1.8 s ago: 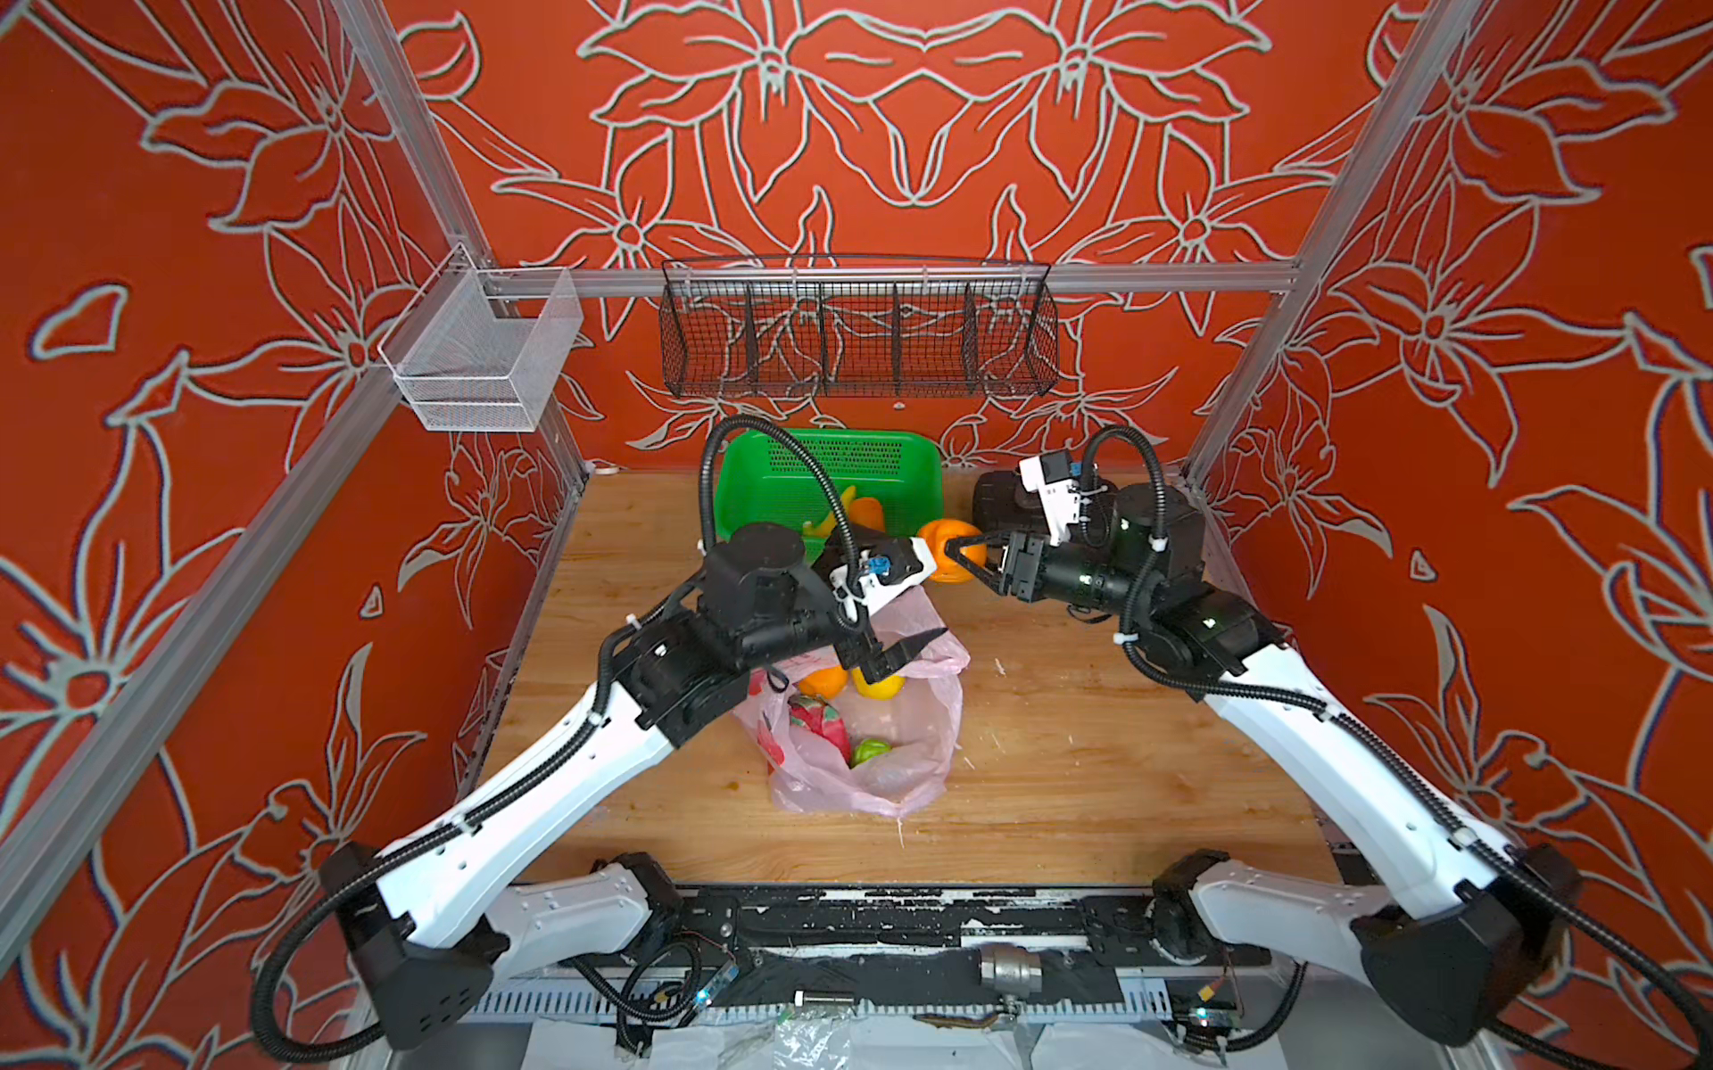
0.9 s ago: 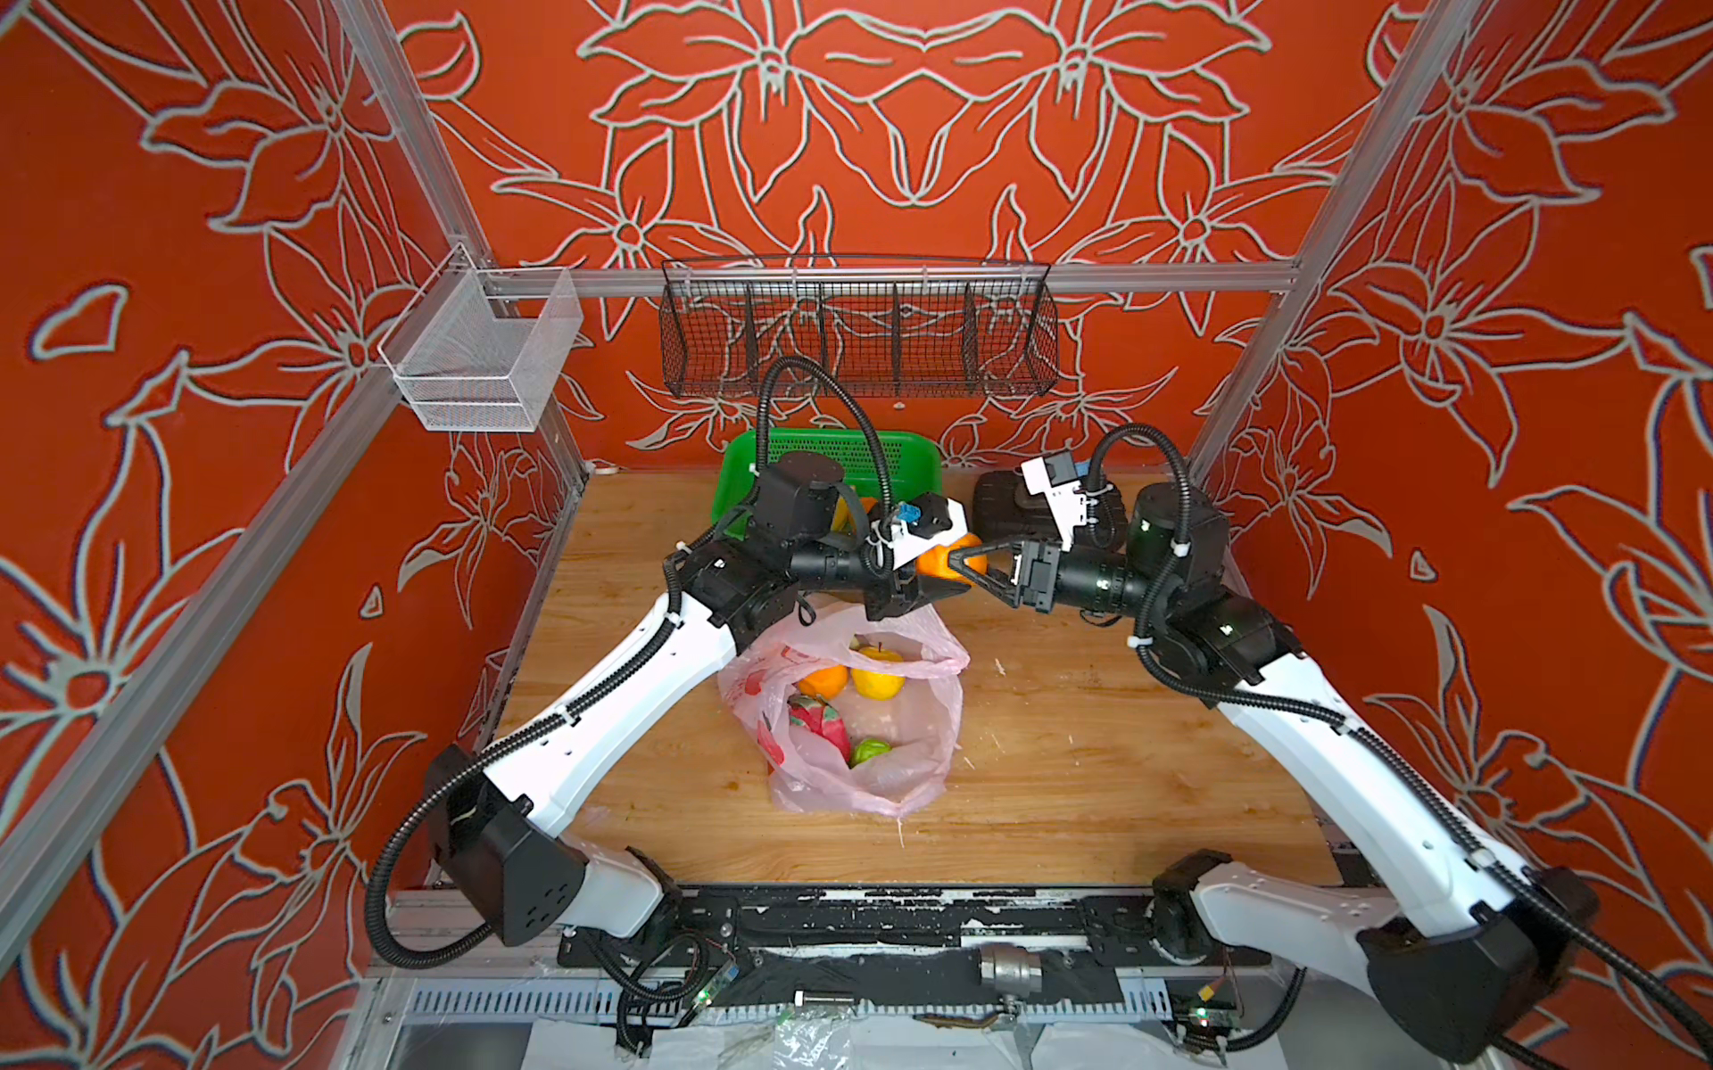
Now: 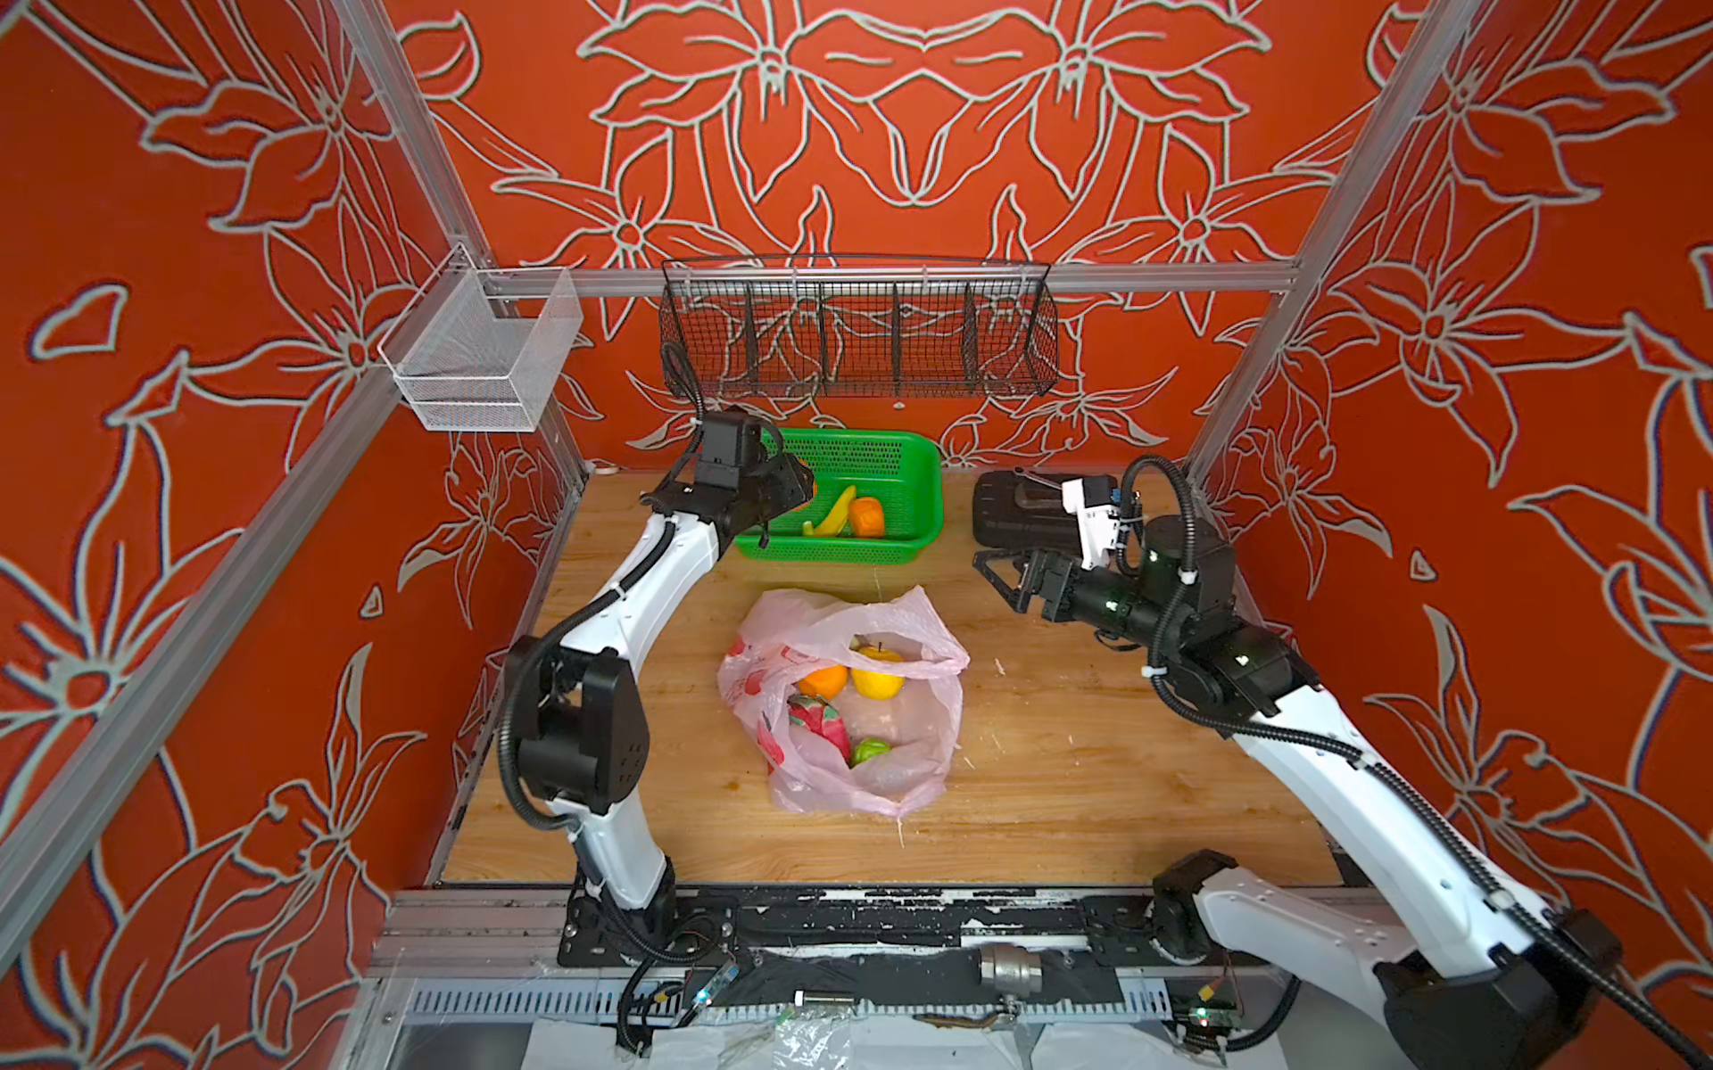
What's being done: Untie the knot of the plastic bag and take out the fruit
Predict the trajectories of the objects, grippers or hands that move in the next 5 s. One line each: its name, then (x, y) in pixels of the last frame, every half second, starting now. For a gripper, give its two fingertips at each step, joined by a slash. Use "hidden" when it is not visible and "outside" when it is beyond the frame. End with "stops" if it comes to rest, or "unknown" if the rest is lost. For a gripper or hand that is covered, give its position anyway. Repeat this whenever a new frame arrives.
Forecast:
robot's left gripper: (786, 488)/(811, 475) (776, 514)/(792, 493) (781, 519)/(801, 488) (777, 513)/(802, 478) (762, 505)/(791, 471) (751, 674)/(796, 643) (764, 783)/(815, 751) (780, 828)/(791, 822) (777, 809)/(778, 808) (766, 808)/(767, 807) (764, 802)/(765, 801)
robot's right gripper: (977, 557)/(1015, 561) (976, 560)/(1013, 566) (989, 567)/(1027, 573) (994, 575)/(1031, 580) (963, 615)/(996, 611) (876, 720)/(906, 701) (857, 791)/(874, 776) (854, 793)/(876, 774) (806, 759)/(852, 728) (780, 760)/(834, 728) (792, 745)/(838, 718)

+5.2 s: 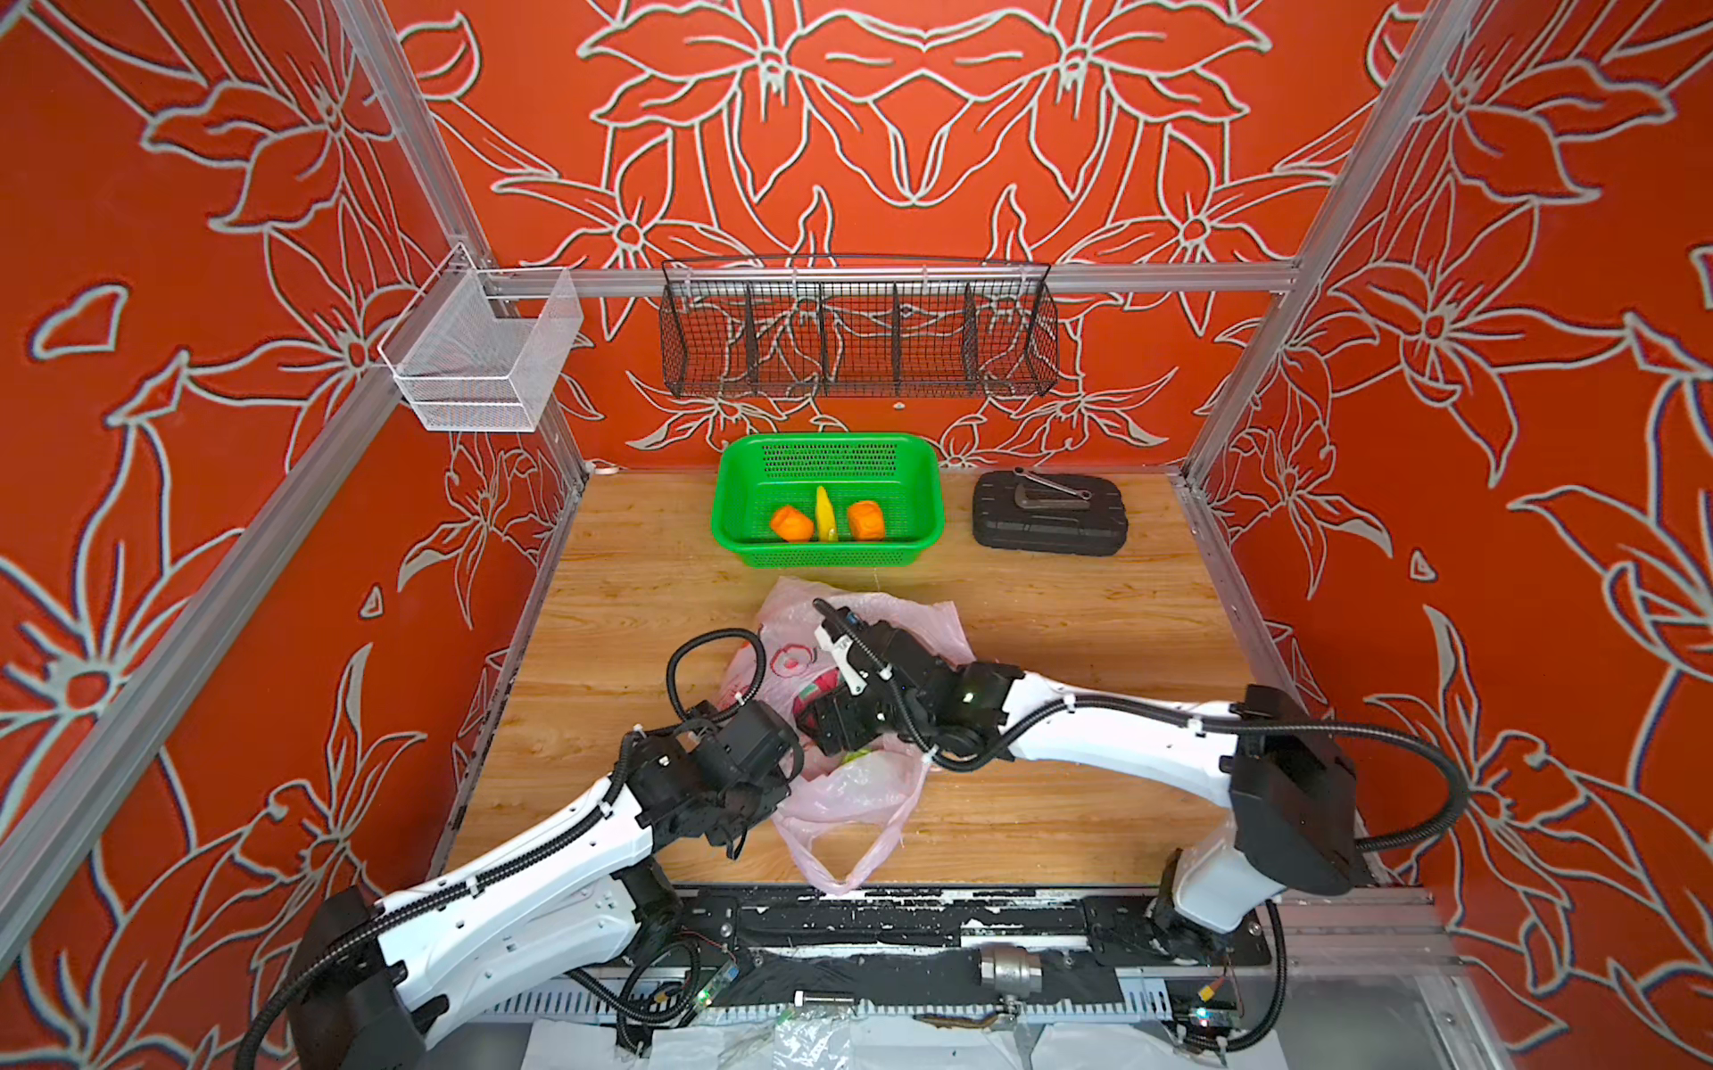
pink dragon fruit: (819, 704) (854, 738) (908, 683) (925, 572) (931, 511) (945, 512) (958, 527) (961, 536) (961, 533) (961, 527) (884, 505)
robot's left gripper: (766, 795)/(767, 794) (772, 751)/(773, 750) (780, 719)/(802, 706) (780, 669)/(834, 643) (859, 541)/(923, 525) (903, 518)/(970, 507) (906, 509)/(969, 494) (897, 503)/(965, 495) (885, 513)/(946, 500) (946, 542)/(998, 523) (915, 526)/(962, 511)
robot's right gripper: (799, 718)/(846, 692) (857, 775)/(895, 737) (911, 728)/(948, 689) (912, 594)/(952, 562) (909, 540)/(952, 518) (909, 549)/(944, 520) (921, 558)/(952, 523) stops

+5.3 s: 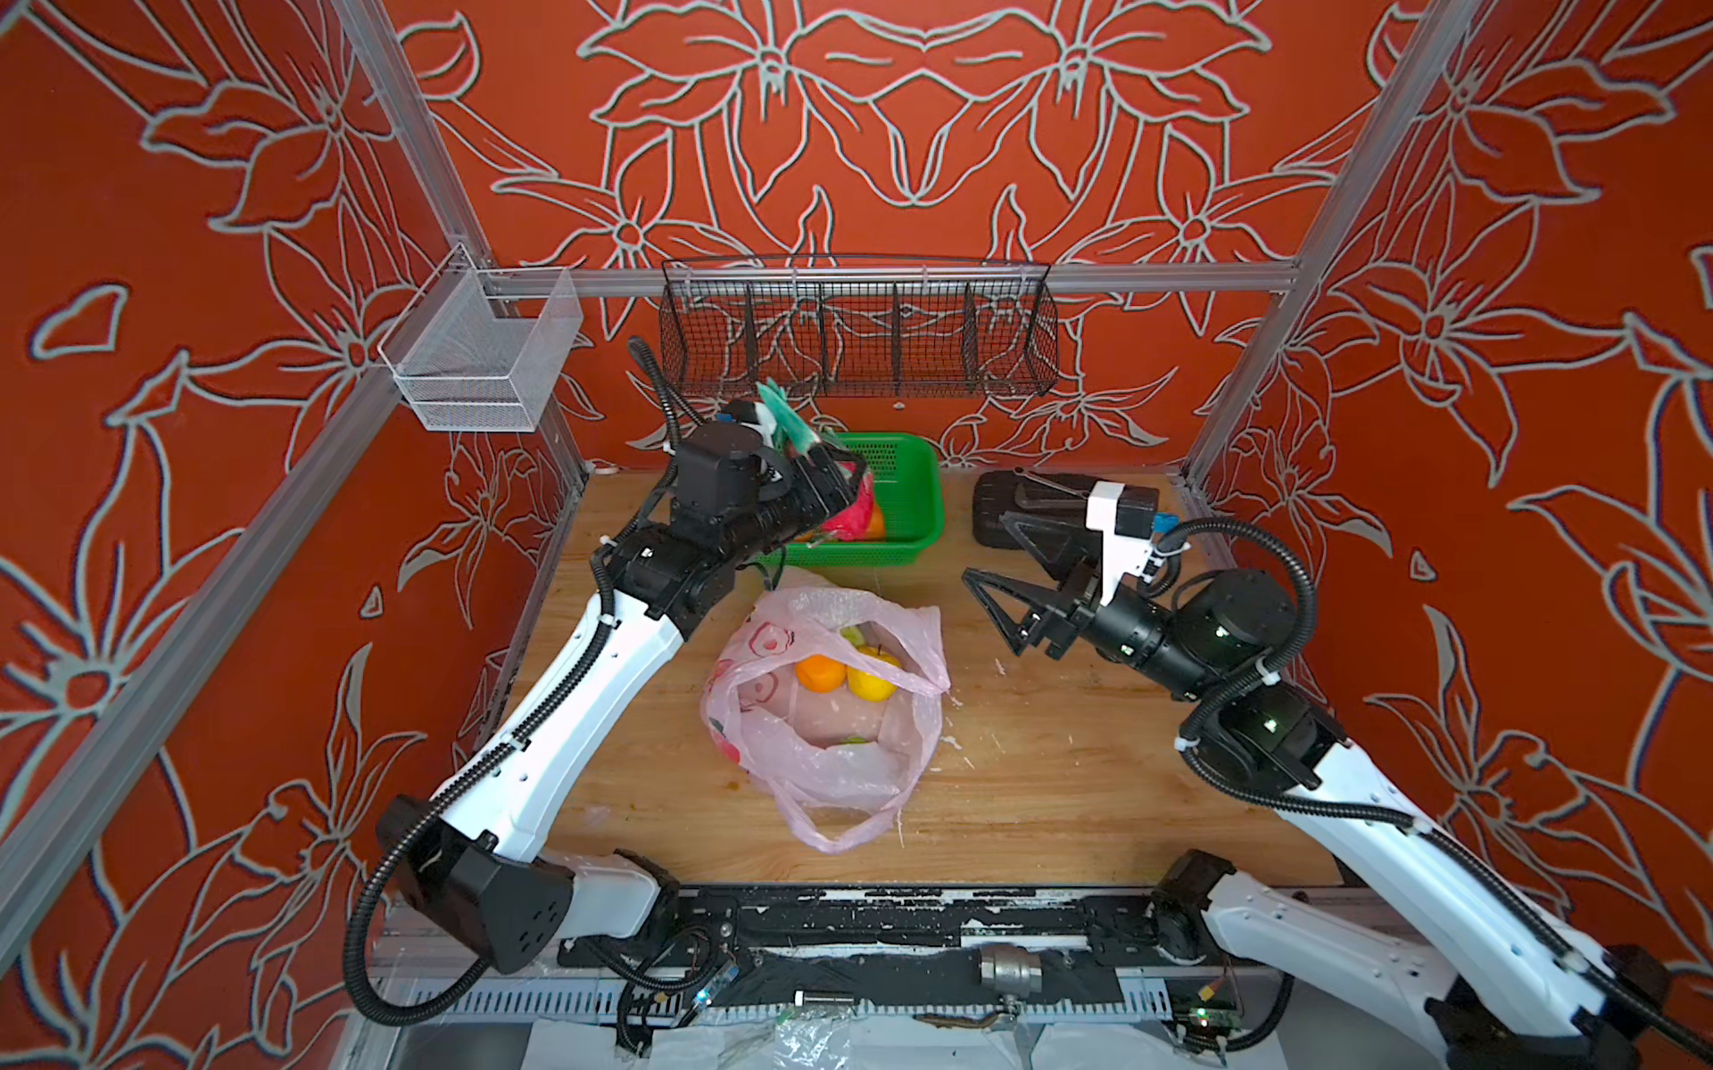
orange: hidden hidden (798, 527) (816, 503) (827, 498) stops
pink dragon fruit: (838, 492) (820, 499) (803, 506) (802, 507) (795, 508) stops
robot's left gripper: (819, 491)/(862, 462) (766, 524)/(790, 481) (788, 518)/(804, 475) (796, 530)/(814, 479) (786, 517)/(806, 465) (770, 486)/(802, 430) (787, 571)/(845, 587) (725, 656)/(792, 671) (715, 675)/(783, 681) stops
robot's right gripper: (965, 570)/(1002, 519) (964, 579)/(1007, 537) (992, 592)/(1037, 549) (1010, 602)/(1058, 558) (1006, 601)/(1053, 558) (979, 609)/(1019, 574) (920, 713)/(945, 682) (868, 781)/(899, 750) (857, 706)/(906, 691) (850, 663)/(907, 661) (848, 668)/(891, 668)

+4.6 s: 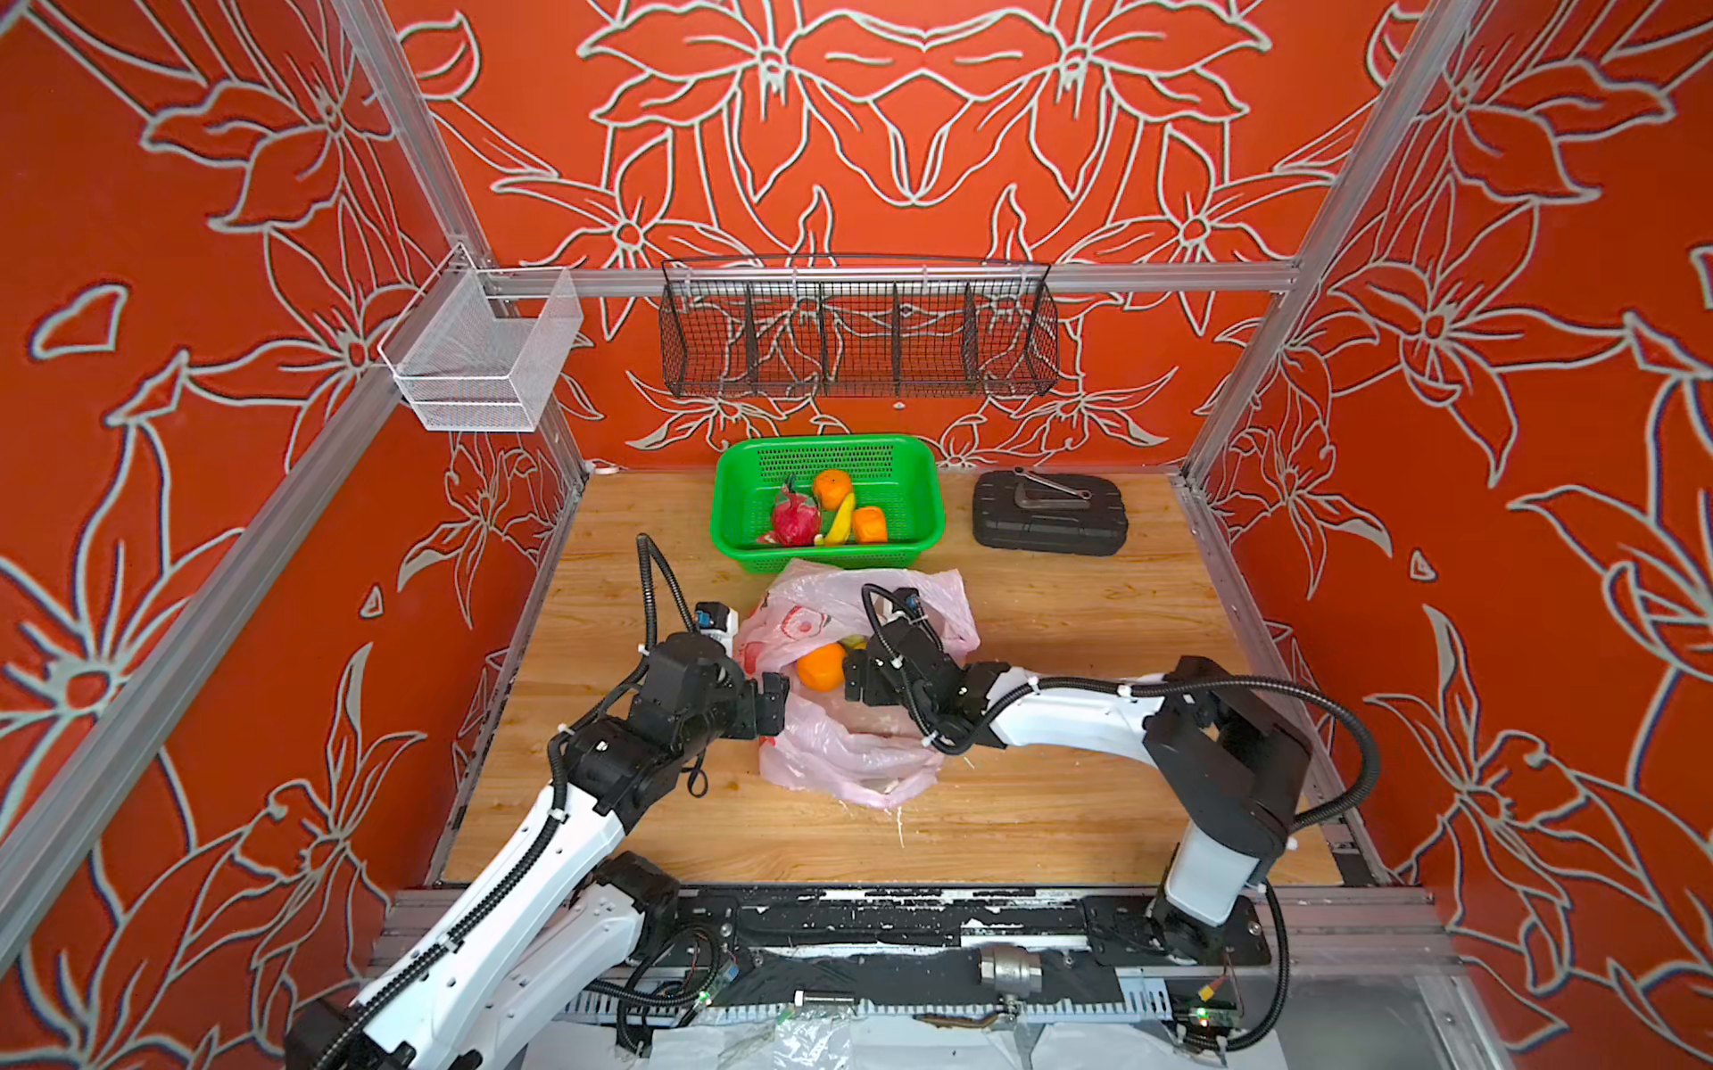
yellow lemon: (867, 671) (868, 688) (870, 705) (902, 663) (906, 594) (907, 572) (873, 539) (790, 492) hidden (760, 530) (757, 535)
robot's left gripper: (720, 680)/(786, 683) (723, 678)/(788, 680) (730, 652)/(792, 649) (771, 621)/(823, 602) (875, 585)/(910, 548) (902, 586)/(931, 555) (856, 528)/(887, 497) (763, 509)/(791, 473) (734, 523)/(771, 500) stops
robot's right gripper: (844, 662)/(901, 661) (849, 671)/(892, 670) (856, 703)/(891, 690) (891, 674)/(920, 646) (895, 594)/(925, 567) (894, 587)/(923, 560) (920, 586)/(965, 550) (931, 555)/(993, 535) (949, 553)/(1014, 533) (963, 551)/(1029, 531) (972, 551)/(1038, 531)

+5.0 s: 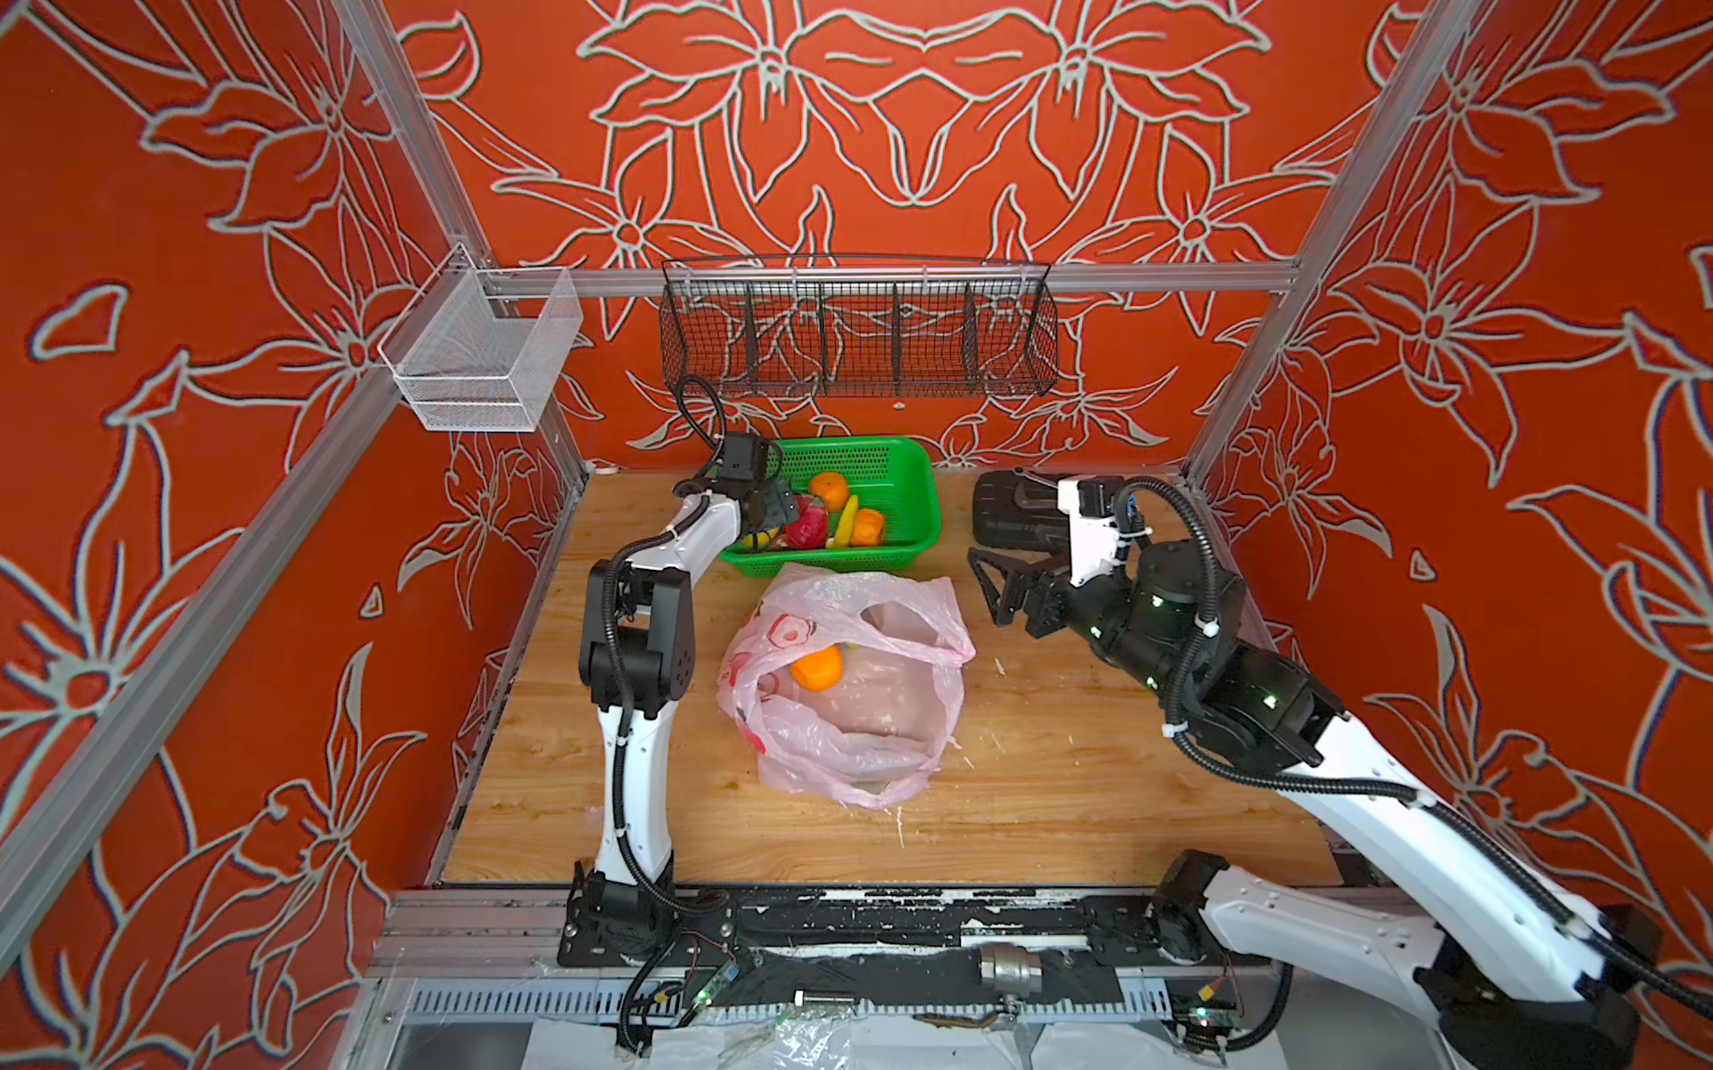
pink plastic bag: (846, 687) (846, 687) (846, 687) (846, 687) (846, 690) (846, 698) (843, 715) (840, 724) (840, 717) (840, 714) (832, 682)
green fruit: hidden hidden hidden hidden hidden hidden (859, 786) (859, 786) hidden hidden (840, 698)
robot's left gripper: (730, 523)/(782, 505) (731, 525)/(785, 501) (779, 526)/(838, 532) (761, 623)/(817, 660) (745, 655)/(802, 673) (737, 679)/(790, 682) (748, 688)/(798, 684) (744, 685)/(795, 680) (744, 687)/(794, 682) (744, 688)/(795, 682) (736, 713)/(769, 706)
robot's right gripper: (972, 551)/(1038, 531) (971, 554)/(1036, 535) (923, 607)/(964, 586) (860, 741)/(889, 709) (862, 743)/(894, 725) (845, 724)/(890, 719) (836, 780)/(894, 773) (842, 782)/(896, 773) (844, 757)/(893, 746) (839, 755)/(879, 743) (835, 687)/(873, 684)

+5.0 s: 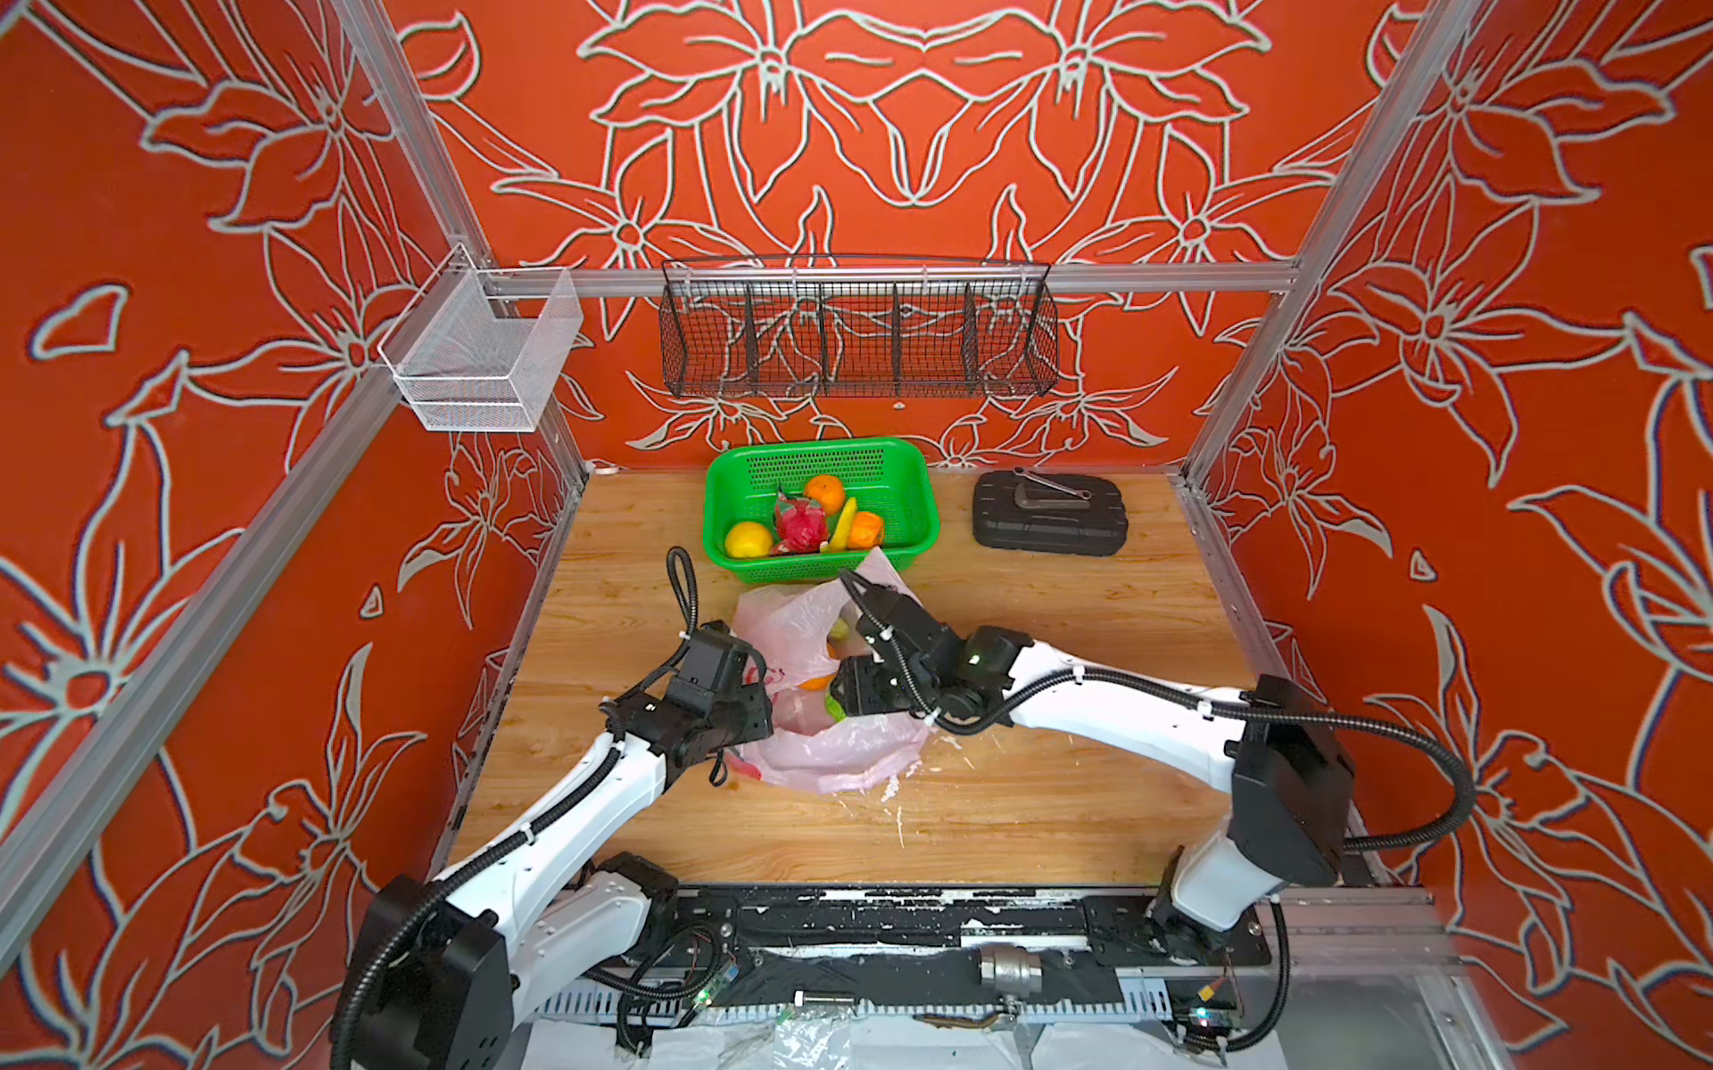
green fruit: (840, 698) (870, 666) (859, 671) (856, 674) (859, 671) (843, 663) (841, 648) (847, 638) (836, 635) hidden hidden
robot's left gripper: (736, 713)/(769, 706) (731, 714)/(773, 706) (800, 644)/(837, 653) (828, 665)/(866, 687) (849, 665)/(874, 681) (839, 678)/(867, 694) (827, 641)/(860, 650) (836, 644)/(869, 648) (827, 653)/(861, 655) (812, 633)/(848, 634) (790, 533)/(829, 530)
robot's right gripper: (835, 687)/(873, 684) (864, 650)/(895, 659) (852, 657)/(879, 665) (846, 663)/(869, 673) (846, 657)/(869, 668) (915, 676)/(957, 698) (943, 672)/(978, 674) (866, 688)/(891, 672) (882, 704)/(883, 704) (906, 754)/(917, 747) (927, 664)/(964, 641)

